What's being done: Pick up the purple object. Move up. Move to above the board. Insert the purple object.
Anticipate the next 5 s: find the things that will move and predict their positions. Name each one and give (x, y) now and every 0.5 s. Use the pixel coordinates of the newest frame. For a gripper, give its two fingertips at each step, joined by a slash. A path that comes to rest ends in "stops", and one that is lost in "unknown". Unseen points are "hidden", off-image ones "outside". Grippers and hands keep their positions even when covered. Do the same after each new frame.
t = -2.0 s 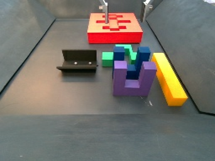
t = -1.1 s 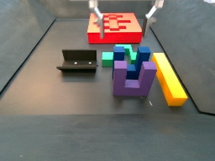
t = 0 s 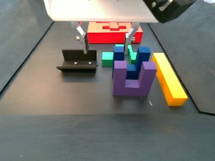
purple U-shaped block: (133, 79) (133, 79) (133, 79) (133, 79) (133, 79) (132, 77) (130, 76) (127, 74) (128, 69) (131, 47) (134, 15)
gripper: (87, 51)/(123, 52) (89, 57)/(123, 59) (96, 61)/(130, 63) (99, 67)/(131, 68) (100, 71)/(131, 72) (109, 72)/(123, 72) (107, 71)/(121, 71) (105, 70)/(119, 70) (104, 65)/(118, 65) (105, 33)/(122, 33) outside

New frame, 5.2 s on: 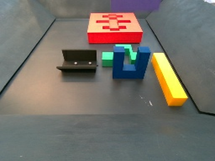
purple U-shaped block: (135, 2) hidden hidden hidden hidden (110, 1) (108, 2) (111, 5) (114, 8) (114, 10) (114, 13)
gripper: outside outside outside outside outside outside outside (98, 0)/(105, 1) (102, 1)/(109, 1) (102, 6)/(109, 7) (102, 10)/(109, 10)

